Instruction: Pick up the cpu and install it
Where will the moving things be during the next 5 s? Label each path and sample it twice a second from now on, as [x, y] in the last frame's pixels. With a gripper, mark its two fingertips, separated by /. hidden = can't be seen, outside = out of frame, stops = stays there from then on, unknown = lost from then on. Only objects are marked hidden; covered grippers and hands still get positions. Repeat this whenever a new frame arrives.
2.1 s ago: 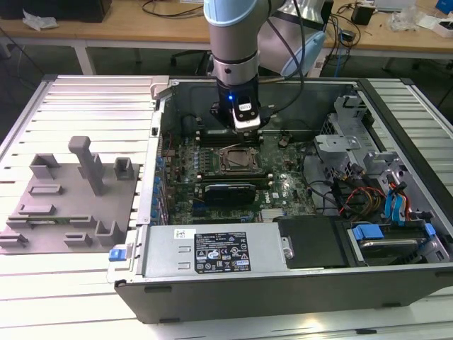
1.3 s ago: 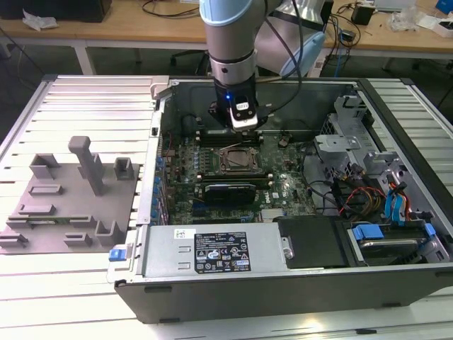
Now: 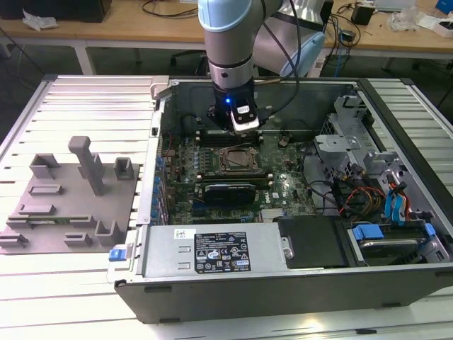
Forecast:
gripper: [240, 142]/[240, 142] [240, 142]/[240, 142] [240, 143]/[240, 143] [240, 144]/[240, 144] [240, 144]/[240, 144] [241, 145]/[241, 145] [242, 146]/[241, 146] [243, 142]/[242, 142] [243, 140]/[243, 140] [244, 147]/[244, 147] [244, 153]/[243, 153]

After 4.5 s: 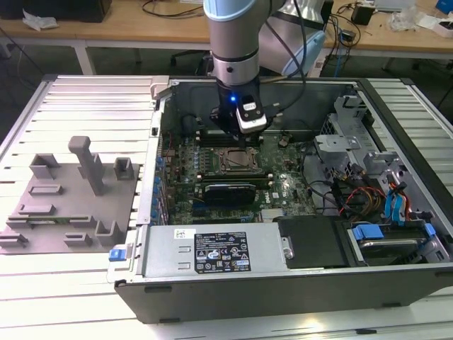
gripper: [244, 147]/[244, 147] [244, 153]/[243, 153] [243, 157]/[243, 157] [239, 158]/[239, 158] [237, 158]/[237, 158] [237, 157]/[237, 156] stops

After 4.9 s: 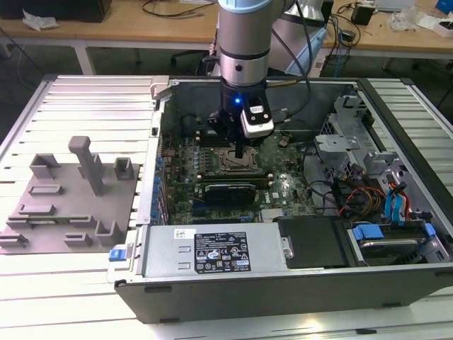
gripper: [240, 156]/[240, 156] [241, 157]/[241, 157] [242, 159]/[241, 159] [242, 165]/[242, 164] [242, 165]/[242, 165] [237, 166]/[237, 166] [235, 169]/[235, 169] [235, 169]/[235, 169] [234, 169]/[234, 169] [230, 172]/[230, 172] [229, 172]/[229, 172]

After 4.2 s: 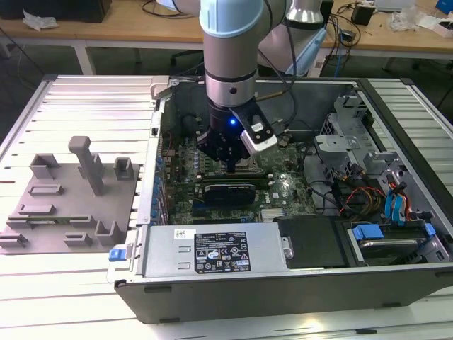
gripper: [233, 170]/[232, 170] [230, 172]/[230, 172] [228, 172]/[228, 172] [226, 171]/[225, 171] [225, 171]/[225, 171] stops

